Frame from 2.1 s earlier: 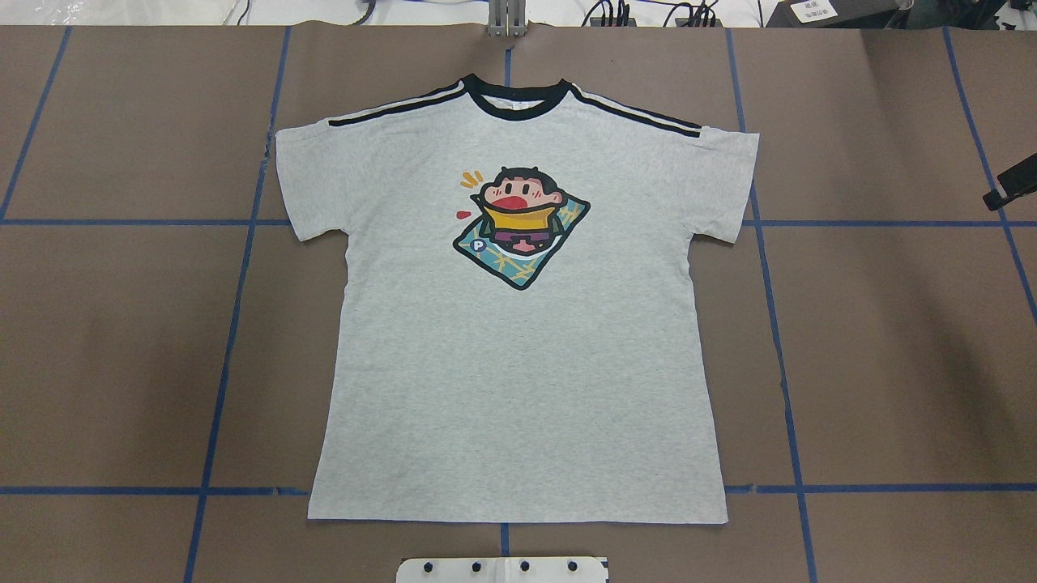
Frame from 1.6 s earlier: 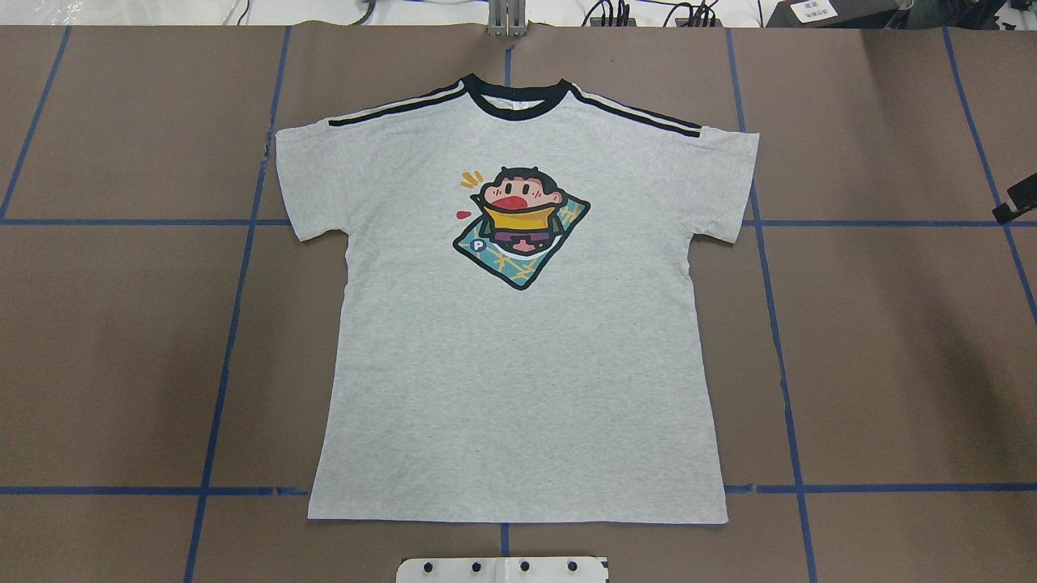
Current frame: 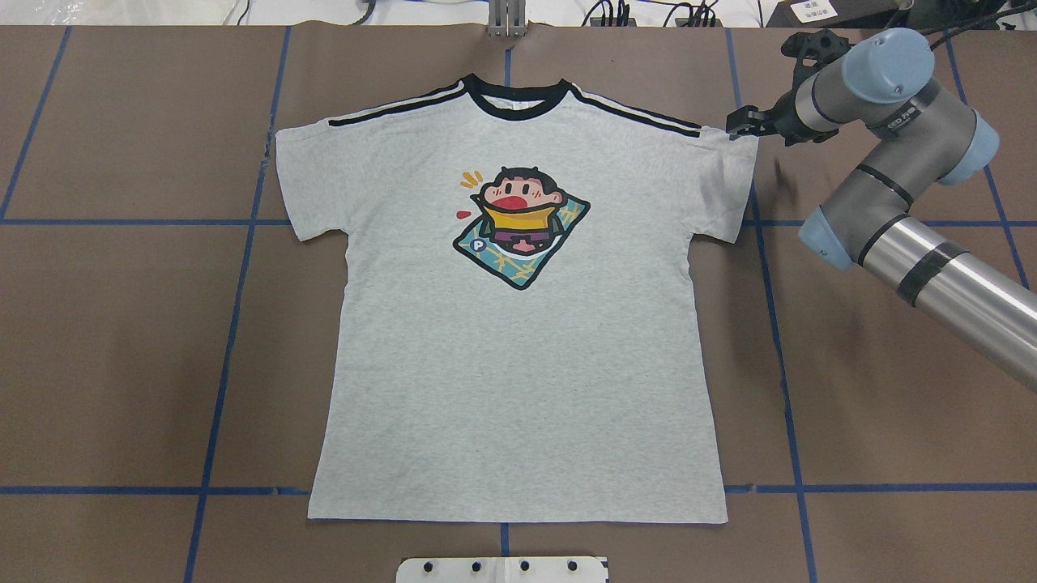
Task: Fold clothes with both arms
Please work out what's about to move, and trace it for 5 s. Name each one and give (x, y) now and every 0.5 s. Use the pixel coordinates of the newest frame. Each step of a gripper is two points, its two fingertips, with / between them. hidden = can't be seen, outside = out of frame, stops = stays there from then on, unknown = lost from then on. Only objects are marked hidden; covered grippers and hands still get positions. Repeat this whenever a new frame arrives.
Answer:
robot's right gripper: (731, 135)/(782, 141) (721, 123)/(755, 132) (737, 126)/(741, 127) (741, 127)/(741, 127) (742, 122)/(760, 127) (737, 124)/(776, 133) (752, 131)/(757, 132) (742, 126)/(742, 126) (663, 125)/(663, 125) (608, 131)/(608, 131) (610, 120)/(611, 120)

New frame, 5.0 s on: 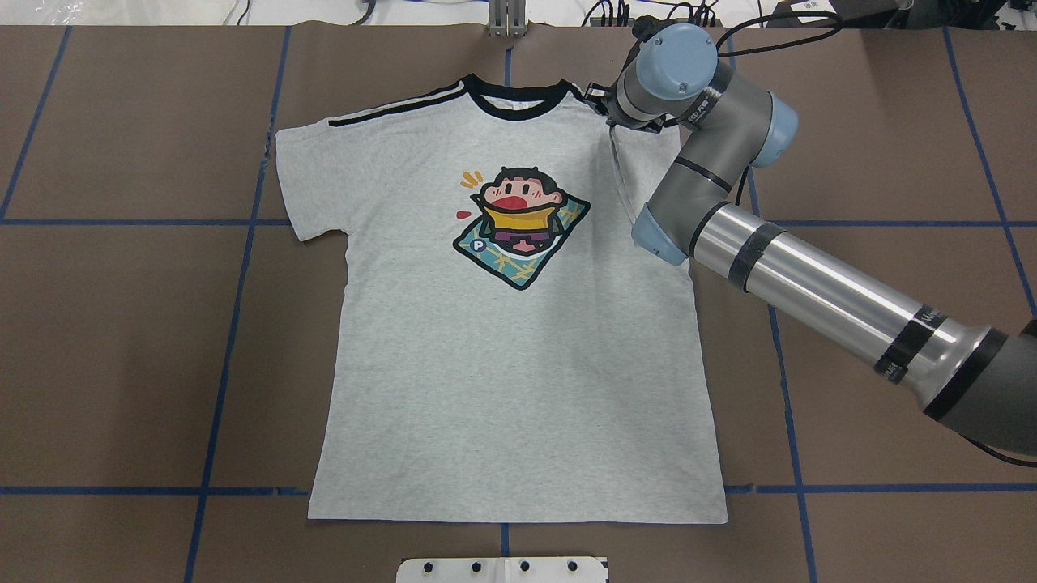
robot's left gripper: outside outside outside (46, 128)/(97, 137) (167, 118)/(219, 119) (221, 105)/(263, 106) (255, 123)/(279, 124) (268, 129)/(286, 130) (271, 131)/(288, 132) (276, 137)/(287, 138) (292, 133)/(293, 133)
robot's right gripper: (610, 121)/(610, 121) (610, 113)/(611, 113) (595, 92)/(635, 109) (600, 104)/(651, 126) (615, 121)/(668, 144) (633, 130)/(686, 154) (640, 142)/(694, 164) (642, 148)/(695, 169) stops

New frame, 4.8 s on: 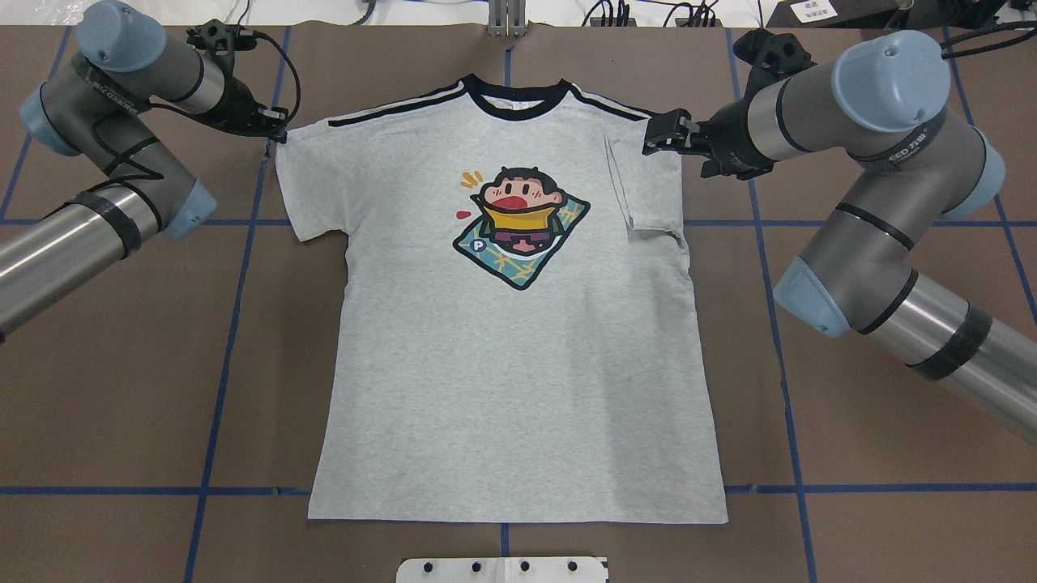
robot's left gripper: (285, 139)/(286, 139) (316, 114)/(316, 114) (388, 122)/(389, 122) (405, 123)/(406, 123) (410, 117)/(419, 114) (376, 145)/(422, 125) (379, 247)/(427, 226) (359, 269)/(408, 249) (349, 276)/(398, 256) stops
robot's right gripper: (646, 150)/(699, 170) (641, 153)/(695, 173) (638, 156)/(692, 176) (635, 160)/(688, 179) (632, 162)/(686, 181) (626, 183)/(680, 204) (617, 272)/(678, 299) (655, 385)/(716, 421) (670, 443)/(724, 484) (674, 458)/(723, 500) (680, 470)/(725, 508)

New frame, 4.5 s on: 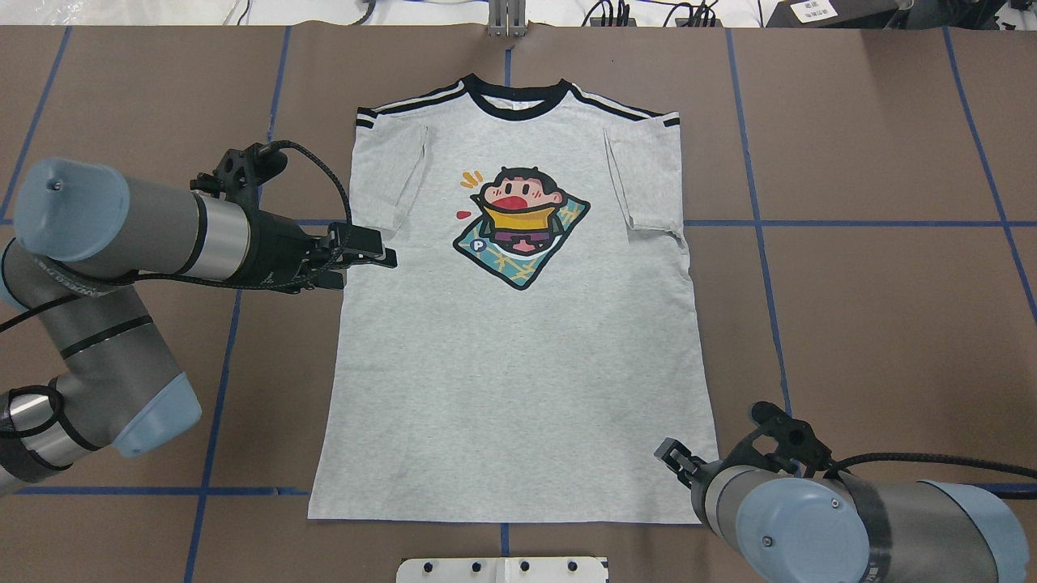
robot's right gripper: (674, 459)/(723, 501) (680, 471)/(726, 508) (688, 481)/(731, 518) (690, 489)/(731, 527) (693, 491)/(731, 525) (698, 493)/(727, 520) (707, 497)/(725, 513) (715, 505)/(715, 505) (712, 495)/(733, 514) (707, 490)/(741, 521) (707, 494)/(740, 523)

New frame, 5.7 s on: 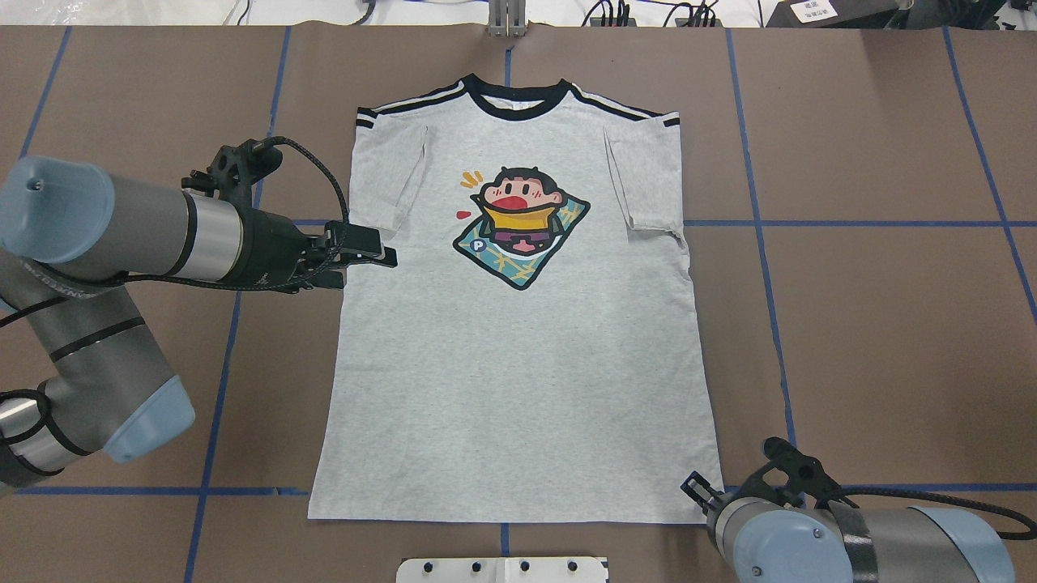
robot's left gripper: (346, 280)/(395, 260) (346, 279)/(395, 259) (346, 281)/(395, 260) (367, 344)/(421, 320) (316, 473)/(377, 444) (284, 532)/(344, 499) (285, 536)/(343, 505) (292, 534)/(343, 507) (297, 530)/(339, 508) (314, 512)/(326, 505) (328, 491)/(329, 490)
robot's right gripper: (705, 496)/(737, 525) (707, 502)/(731, 523) (712, 512)/(713, 513) stops

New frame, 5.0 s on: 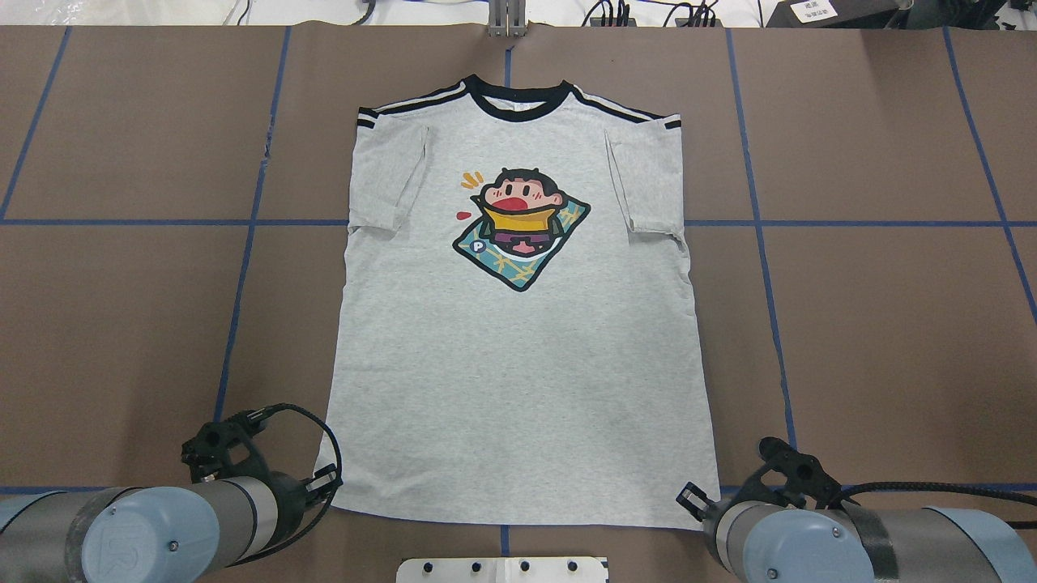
grey cartoon-print T-shirt: (517, 311) (520, 324) (523, 337) (523, 323) (522, 271) (523, 239) (520, 228) (518, 222) stops
robot's left gripper: (325, 492)/(326, 491) (347, 491)/(349, 490) (334, 514)/(335, 513) (336, 479)/(337, 478) (352, 318)/(353, 317) (330, 215)/(331, 214) (343, 171)/(344, 171) (341, 145)/(342, 144) (337, 140)/(338, 140) (341, 142)/(342, 141) (336, 145)/(347, 141)
robot's right gripper: (711, 519)/(712, 520) (708, 517)/(709, 518) (725, 539)/(727, 540) (733, 483)/(735, 485) (706, 347)/(707, 348) (726, 240)/(728, 241) (709, 180)/(710, 180) (683, 152)/(685, 152) (677, 146)/(678, 146) stops

